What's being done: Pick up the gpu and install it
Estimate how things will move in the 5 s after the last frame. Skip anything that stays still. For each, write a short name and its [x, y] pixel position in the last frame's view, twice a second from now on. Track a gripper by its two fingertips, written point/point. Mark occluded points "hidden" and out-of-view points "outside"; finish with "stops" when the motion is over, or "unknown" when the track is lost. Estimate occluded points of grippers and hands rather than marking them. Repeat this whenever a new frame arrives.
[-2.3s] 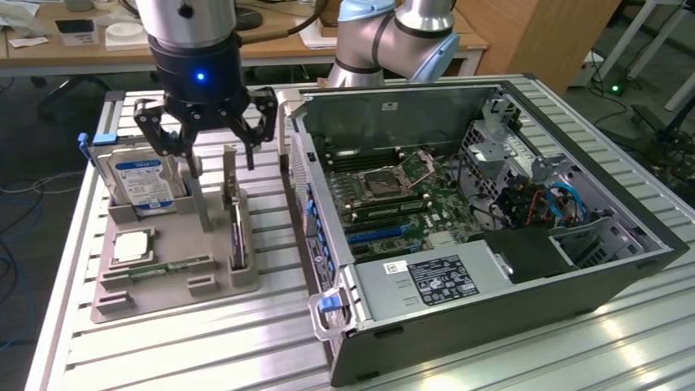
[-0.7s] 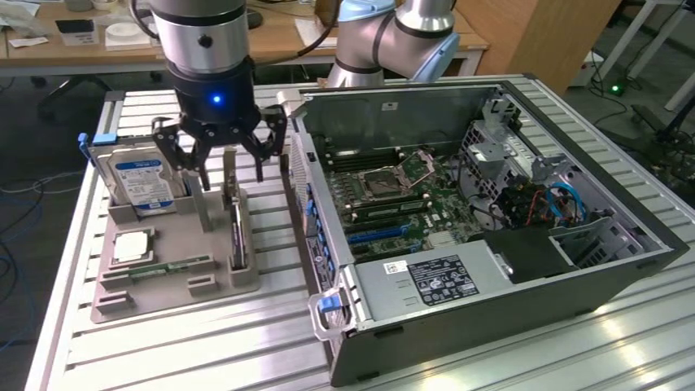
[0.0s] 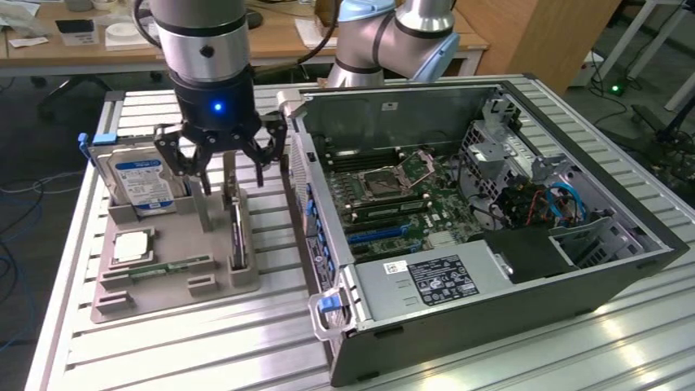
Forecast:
gripper: [257, 184]/[210, 191] [257, 188]/[211, 195] [255, 193]/[209, 200] [255, 198]/[209, 204] [255, 203]/[210, 210] [255, 207]/[210, 214] [255, 211]/[211, 218] [255, 215]/[212, 222] [256, 219]/[213, 226] [256, 223]/[213, 230] [256, 227]/[214, 234]

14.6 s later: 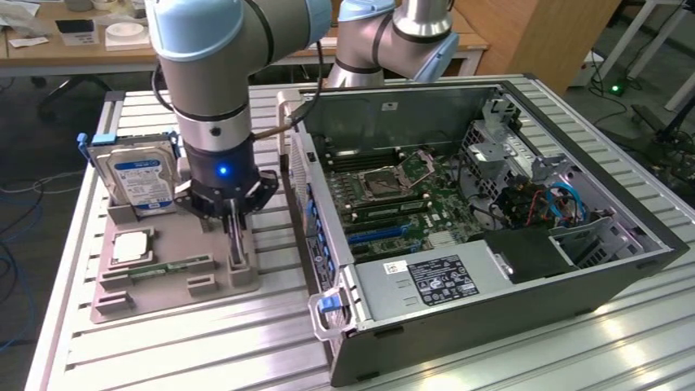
graphics card: [235, 222] [234, 218] [232, 211] [230, 202] [229, 193] [227, 184] [225, 175] [223, 165] [221, 156] [219, 149] [219, 148]
gripper: [241, 226]/[228, 228] [241, 222]/[228, 224] [239, 214]/[226, 216] [238, 206]/[224, 208] [236, 198]/[222, 200] [235, 189]/[220, 191] [233, 179]/[218, 181] [232, 170]/[216, 172] [230, 161]/[214, 163] [229, 154]/[213, 155] [229, 154]/[213, 155]

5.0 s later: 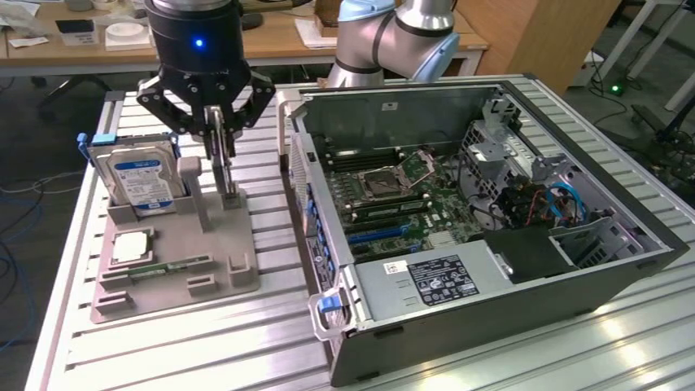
graphics card: [219, 148] [218, 142] [217, 136] [215, 128] [214, 121] [213, 113] [214, 113] [216, 112] [217, 112] stops
gripper: [229, 154]/[213, 155] [228, 150]/[212, 152] [227, 142]/[210, 143] [225, 133]/[208, 134] [224, 123]/[207, 125] [224, 122]/[206, 124] [224, 122]/[207, 124] [226, 122]/[209, 124] [228, 122]/[211, 123] stops

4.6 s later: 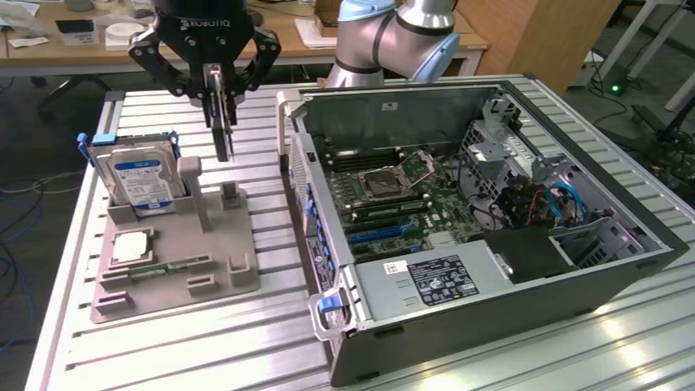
graphics card: [219, 112] [223, 112] [228, 112] [231, 112] [235, 111] [238, 111] [241, 110] [244, 110] [247, 110] stops
gripper: [230, 122]/[213, 123] [233, 122]/[216, 123] [237, 121]/[220, 123] [241, 121]/[224, 122] [244, 121]/[227, 122] [247, 121]/[230, 122] [249, 120]/[232, 122] [253, 120]/[236, 121] [255, 120]/[238, 121] stops

